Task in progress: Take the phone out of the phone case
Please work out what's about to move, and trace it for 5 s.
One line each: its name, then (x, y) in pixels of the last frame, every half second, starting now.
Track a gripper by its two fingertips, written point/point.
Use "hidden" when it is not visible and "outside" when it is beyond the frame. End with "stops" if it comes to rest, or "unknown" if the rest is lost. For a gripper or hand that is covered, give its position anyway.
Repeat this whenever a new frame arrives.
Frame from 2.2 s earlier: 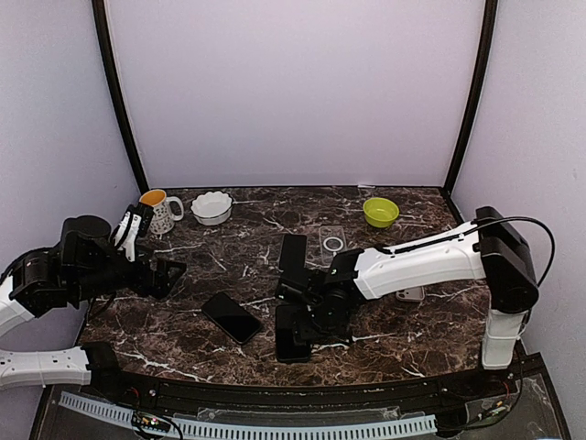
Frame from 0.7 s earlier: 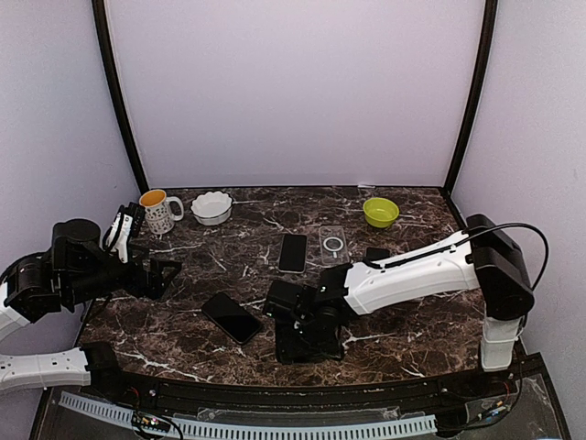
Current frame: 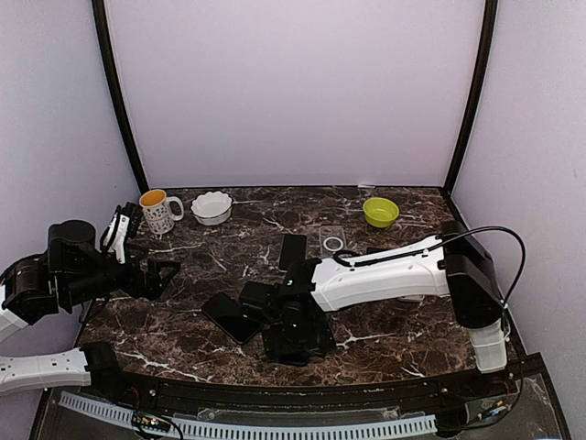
black phone in black case: (293, 336) (293, 336) (294, 338) (294, 341) (295, 344) (295, 341) (295, 339) (298, 335) (306, 329) (312, 321) (295, 296)
robot's left gripper: (148, 250)/(179, 265) (148, 251)/(179, 265) (149, 251)/(179, 266) (149, 251)/(179, 266) (157, 254)/(185, 271) (161, 255)/(189, 273) (160, 255)/(190, 272) (161, 255)/(191, 273) (187, 269)/(214, 282) (223, 272)/(246, 265) (249, 277)/(264, 269)
robot's right gripper: (279, 355)/(320, 348) (275, 341)/(317, 341) (273, 342)/(315, 341) (275, 345)/(310, 343) (286, 359)/(313, 340) (301, 361)/(332, 335) (299, 357)/(332, 338) (291, 354)/(322, 334) (294, 352)/(320, 334) (309, 337)/(336, 316) (291, 309)/(320, 286)

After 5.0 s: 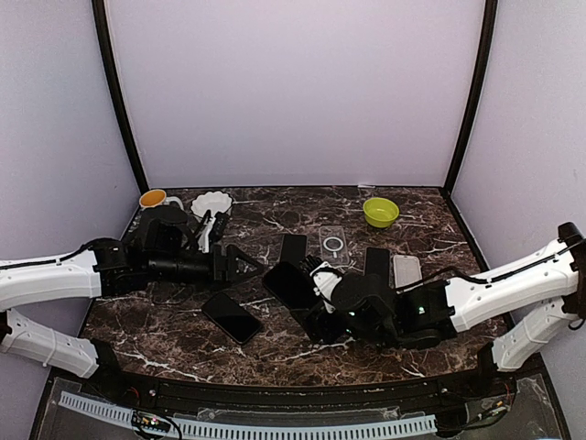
black phone in black case: (296, 297) (288, 282) (281, 280) (274, 258) (267, 235) (261, 214) (260, 220) (272, 247) (289, 285) (296, 307) (294, 307)
robot's left gripper: (247, 277)/(263, 269) (270, 272)/(272, 271) (260, 268)/(262, 267) (235, 240)/(237, 242) (224, 210)/(224, 213) (231, 203)/(230, 205) (231, 207)/(230, 210) (221, 210)/(215, 233) (212, 234)/(204, 267) (238, 275)/(225, 309) (252, 295)/(243, 323)
robot's right gripper: (293, 312)/(322, 288) (282, 302)/(311, 277) (284, 277)/(321, 249) (312, 258)/(337, 231) (316, 257)/(324, 227) (289, 231)/(289, 213) (278, 230)/(277, 227) (287, 256)/(287, 252) (314, 296)/(314, 290) (315, 311)/(313, 304) (307, 308)/(306, 301)

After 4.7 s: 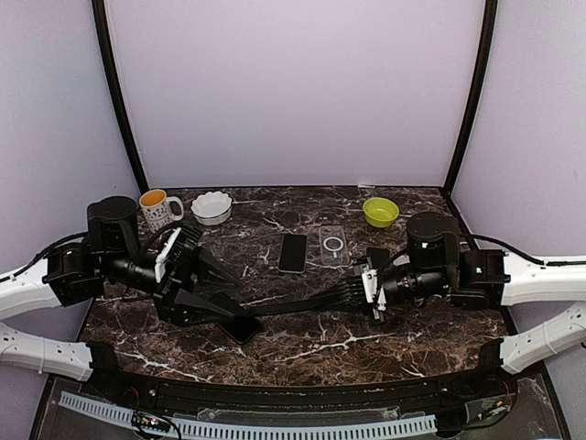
black phone in black case: (295, 306) (293, 307) (290, 309) (288, 310) (289, 312) (290, 313) (290, 315) (284, 322) (286, 305) (288, 281) (279, 279)
robot's left gripper: (243, 286)/(232, 318) (254, 295)/(247, 320) (256, 298)/(249, 322) (258, 300)/(249, 327) (257, 307)/(253, 322) (258, 311)/(254, 323) (260, 316)/(256, 329) (265, 313)/(252, 346) (238, 293)/(221, 341) (239, 267)/(232, 309) (230, 274)/(218, 309)
robot's right gripper: (313, 308)/(312, 302) (307, 310)/(305, 304) (305, 311)/(304, 305) (305, 311)/(303, 305) (304, 309)/(303, 302) (305, 311)/(304, 304) (306, 315)/(305, 309) (301, 326)/(300, 320) (303, 318)/(304, 311) (317, 289)/(318, 282) (306, 285)/(304, 279)

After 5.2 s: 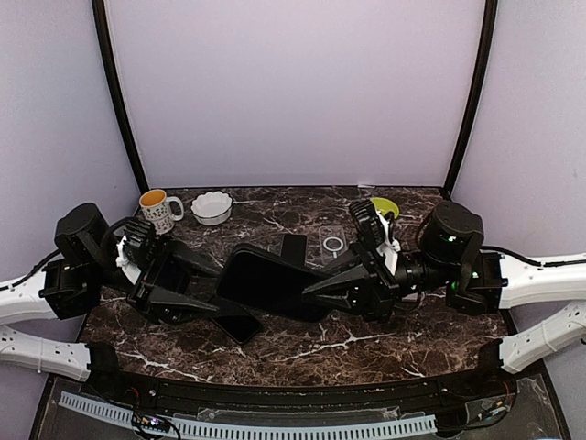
black phone in black case: (275, 282) (269, 290) (262, 297) (262, 306) (262, 315) (286, 301) (314, 272) (311, 285) (301, 315) (289, 332) (289, 338)
robot's left gripper: (231, 277)/(219, 309) (229, 290)/(223, 305) (222, 307)/(215, 321) (215, 325)/(207, 338) (218, 335)/(210, 346) (227, 304)/(215, 338) (228, 292)/(226, 320) (254, 312)/(251, 337) (252, 307)/(250, 334) (254, 325)/(243, 357) (261, 340)/(251, 364)
robot's right gripper: (303, 292)/(301, 286) (302, 296)/(300, 291) (294, 306)/(290, 300) (285, 316)/(281, 310) (286, 324)/(281, 319) (312, 300)/(310, 294) (336, 267)/(338, 262) (328, 293)/(328, 287) (321, 322)/(320, 316) (314, 329)/(312, 323) (308, 334)/(306, 328)

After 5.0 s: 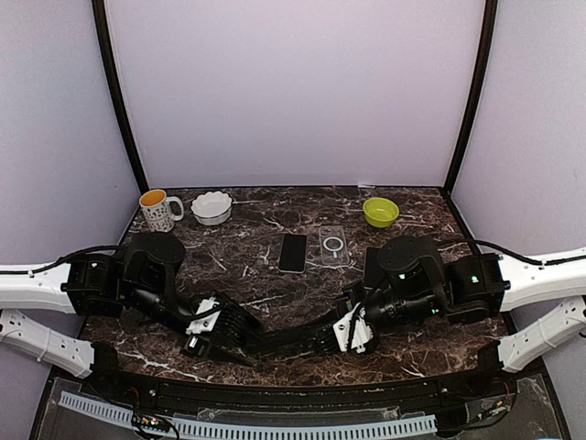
black phone in black case: (288, 337) (291, 343) (290, 350) (293, 350) (300, 336) (300, 315) (297, 308) (294, 310) (293, 311) (287, 307) (283, 300)
robot's left gripper: (261, 340)/(250, 365) (262, 347)/(253, 366) (258, 355)/(249, 372) (255, 339)/(244, 363) (239, 324)/(232, 348) (245, 320)/(239, 344) (243, 309)/(236, 336) (245, 310)/(239, 336) (246, 308)/(239, 336) (252, 306)/(246, 332) (263, 302)/(262, 308)
robot's right gripper: (308, 334)/(306, 328) (307, 342)/(304, 337) (307, 356)/(304, 351) (305, 349)/(303, 343) (319, 328)/(318, 322) (323, 309)/(323, 302) (321, 317)/(321, 310) (321, 318)/(321, 311) (318, 322)/(318, 315) (311, 321)/(310, 314) (305, 316)/(305, 309)

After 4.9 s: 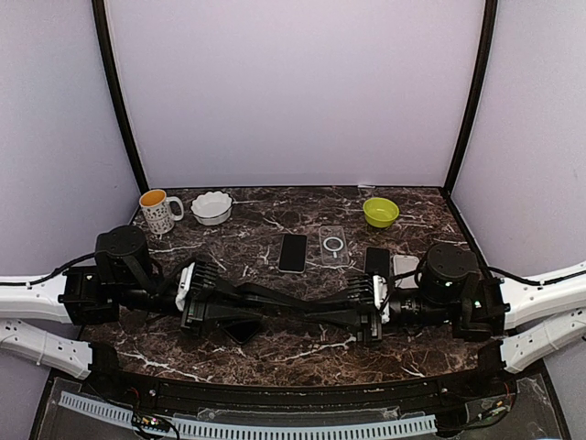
black phone in black case: (283, 300) (287, 301) (286, 310) (284, 317) (292, 319) (307, 322) stops
robot's left gripper: (263, 302)/(262, 313) (266, 302)/(266, 307) (263, 311)/(263, 316) (264, 317)/(263, 321) (272, 318)/(271, 323) (286, 322)/(285, 327) (289, 323)/(288, 327) (288, 319)/(287, 323) stops
robot's right gripper: (305, 317)/(305, 310) (306, 328)/(313, 263) (313, 316)/(322, 258) (302, 290)/(323, 244) (292, 288)/(314, 252) (294, 308)/(310, 279) (288, 311)/(304, 287) (289, 305)/(301, 289) (290, 308)/(300, 294) (290, 309)/(297, 298) (291, 310)/(299, 299)

